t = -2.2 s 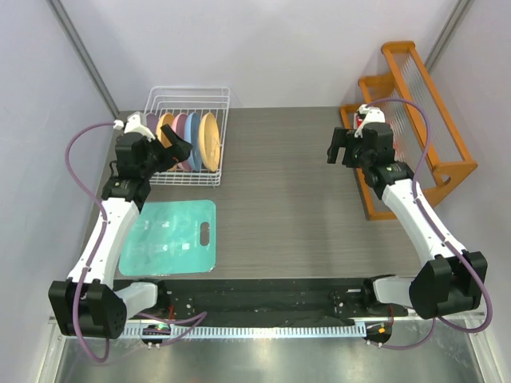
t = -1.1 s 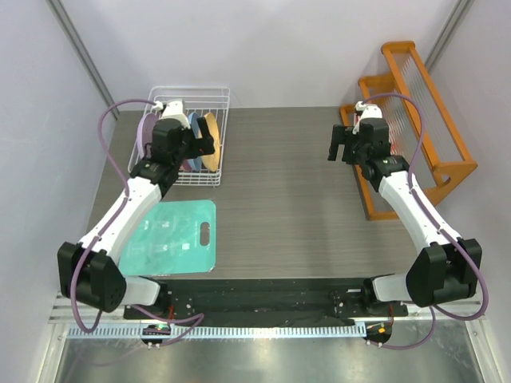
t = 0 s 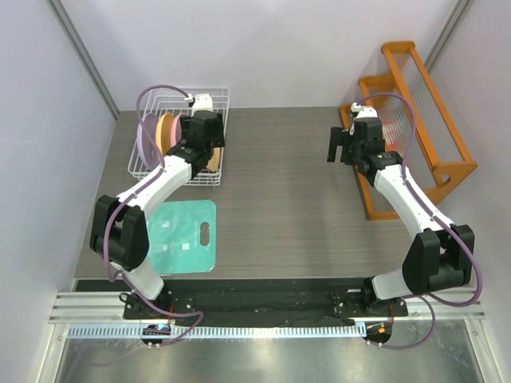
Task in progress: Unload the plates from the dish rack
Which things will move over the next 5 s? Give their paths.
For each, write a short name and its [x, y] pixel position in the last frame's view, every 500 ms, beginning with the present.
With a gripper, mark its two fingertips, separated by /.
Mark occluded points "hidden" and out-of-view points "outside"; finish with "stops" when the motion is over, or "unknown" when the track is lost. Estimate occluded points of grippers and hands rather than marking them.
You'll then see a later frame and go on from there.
orange plate: [209, 142] [209, 142] [209, 142] [209, 142] hidden [208, 129] [238, 131] [264, 144] [277, 160] [291, 181] [296, 199]
robot's left gripper: [195, 135]/[216, 133] [200, 128]/[215, 127] [200, 134]/[211, 134] [197, 135]/[198, 134] [195, 131]/[195, 131] [197, 123]/[197, 123] [214, 122]/[214, 122] [243, 146]/[243, 146] [250, 154]/[250, 154] [212, 146]/[242, 144] [177, 146]/[206, 142]
robot's right gripper: [331, 153]/[359, 154] [330, 157]/[358, 158] [330, 157]/[358, 158] [330, 157]/[358, 158] [329, 158]/[357, 159] [327, 159]/[354, 160] [316, 151]/[341, 153] [298, 163]/[318, 166] [301, 169]/[301, 169] [318, 185]/[318, 185] [321, 205]/[329, 207]

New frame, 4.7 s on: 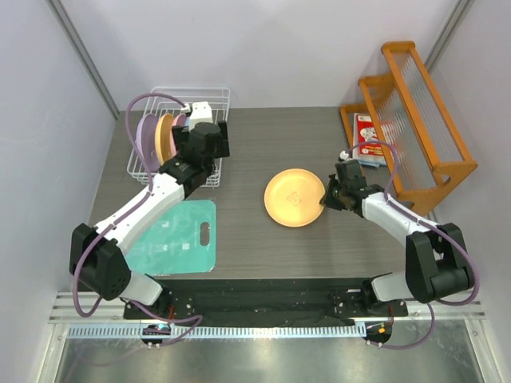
blue plate: [194, 142] hidden hidden [190, 140] [195, 134] [203, 126] [218, 126] [248, 147] [255, 152] [261, 159] [270, 167]
robot's left gripper: [188, 144]/[218, 140] [177, 144]/[203, 140] [184, 136]/[192, 135] [182, 136]/[182, 136] [182, 130]/[182, 130] [179, 119]/[180, 119] [190, 127]/[191, 127] [219, 148]/[220, 148] [225, 151]/[226, 151] [235, 159]/[236, 159] [233, 161]/[243, 160]
robot's right gripper: [322, 202]/[323, 202] [320, 203]/[336, 208] [325, 193]/[342, 198] [325, 194]/[342, 199] [326, 194]/[343, 199] [326, 185]/[350, 192] [316, 178]/[339, 183] [301, 169]/[321, 174] [296, 169]/[315, 173] [290, 166]/[309, 170] [296, 169]/[296, 169]

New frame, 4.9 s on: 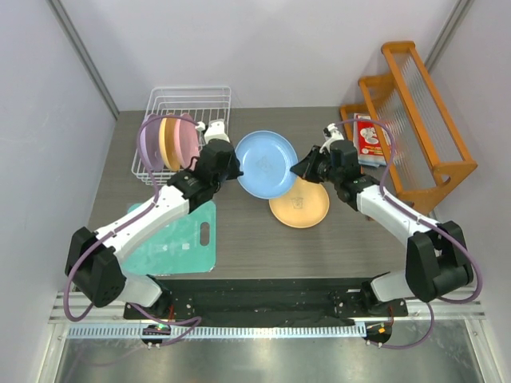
blue plate: [266, 164] [292, 177] [295, 189] [297, 198] stops
pink plate: [185, 142] [185, 142] hidden hidden hidden hidden [184, 136] [206, 137] [242, 145] [268, 161] [276, 168]
robot's left gripper: [238, 162]/[239, 162] [204, 155]/[234, 152] [166, 147]/[196, 141] [167, 148]/[193, 143] [172, 143]/[188, 141] [175, 141]/[176, 141] [181, 138]/[181, 138] [169, 128]/[170, 128] [216, 146]/[217, 146] [244, 163]/[245, 163] [238, 166]/[254, 163]
robot's right gripper: [294, 169]/[294, 169] [321, 182]/[321, 182] [326, 198]/[327, 199] [321, 193]/[341, 198] [325, 187]/[345, 192] [325, 188]/[345, 193] [325, 188]/[345, 193] [325, 186]/[345, 191] [305, 173]/[323, 177] [294, 166]/[309, 170] [298, 168]/[299, 168]

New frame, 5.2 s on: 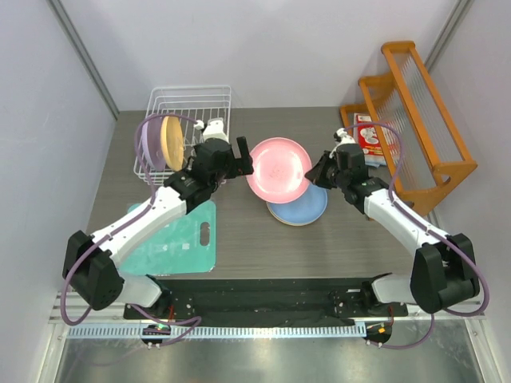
pink plate: [279, 170] [298, 187] [296, 195] stops
orange plate: [172, 141] [172, 141] [172, 141] [172, 140] [170, 138] [168, 136] [196, 136] [233, 139] [263, 159] [284, 173] [299, 189]
robot's left gripper: [222, 162]/[250, 158] [171, 147]/[202, 143] [157, 153]/[185, 147] [157, 143]/[178, 139] [162, 141]/[162, 141] [160, 140]/[161, 140] [156, 129]/[156, 129] [210, 141]/[210, 141] [243, 163]/[243, 163] [222, 164]/[249, 161] [157, 150]/[187, 144]
robot's right gripper: [309, 175]/[309, 175] [326, 193]/[326, 193] [317, 196]/[331, 200] [328, 183]/[345, 187] [327, 186]/[345, 190] [327, 187]/[344, 191] [326, 189]/[343, 193] [302, 169]/[317, 172] [289, 168]/[300, 171] [305, 176]/[306, 176] [328, 195]/[329, 195]

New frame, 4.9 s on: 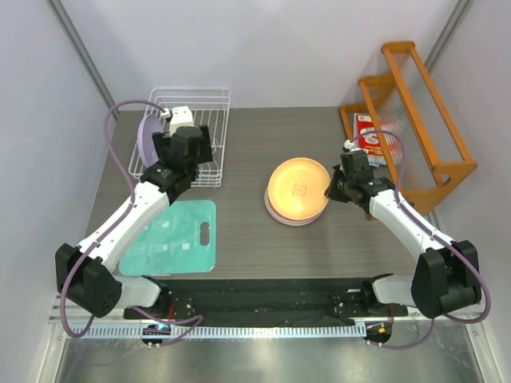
purple plate: [152, 142] [152, 142] hidden hidden hidden [158, 121] [211, 128] [265, 162] [276, 167] [300, 185] [298, 192]
robot's left gripper: [170, 151]/[200, 146] [143, 153]/[171, 146] [130, 145]/[155, 138] [135, 142]/[136, 142] [140, 140]/[140, 140] [132, 124]/[132, 124] [193, 139]/[194, 139] [239, 165]/[239, 165] [231, 168]/[254, 165] [195, 167]/[224, 164] [192, 171]/[221, 167]
robot's right gripper: [327, 194]/[328, 194] [319, 195]/[332, 198] [328, 180]/[345, 183] [325, 185]/[342, 188] [324, 185]/[341, 188] [324, 187]/[340, 190] [305, 173]/[323, 176] [291, 169]/[307, 172] [301, 173]/[302, 173] [326, 191]/[327, 191] [316, 197]/[327, 199]

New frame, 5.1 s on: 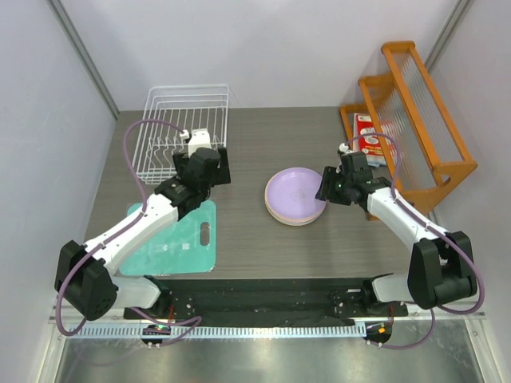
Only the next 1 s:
robot's left gripper: [193, 172]/[222, 168] [195, 171]/[224, 168] [188, 185]/[216, 183]
robot's right gripper: [317, 196]/[330, 199] [344, 177]/[367, 183] [340, 191]/[368, 195]

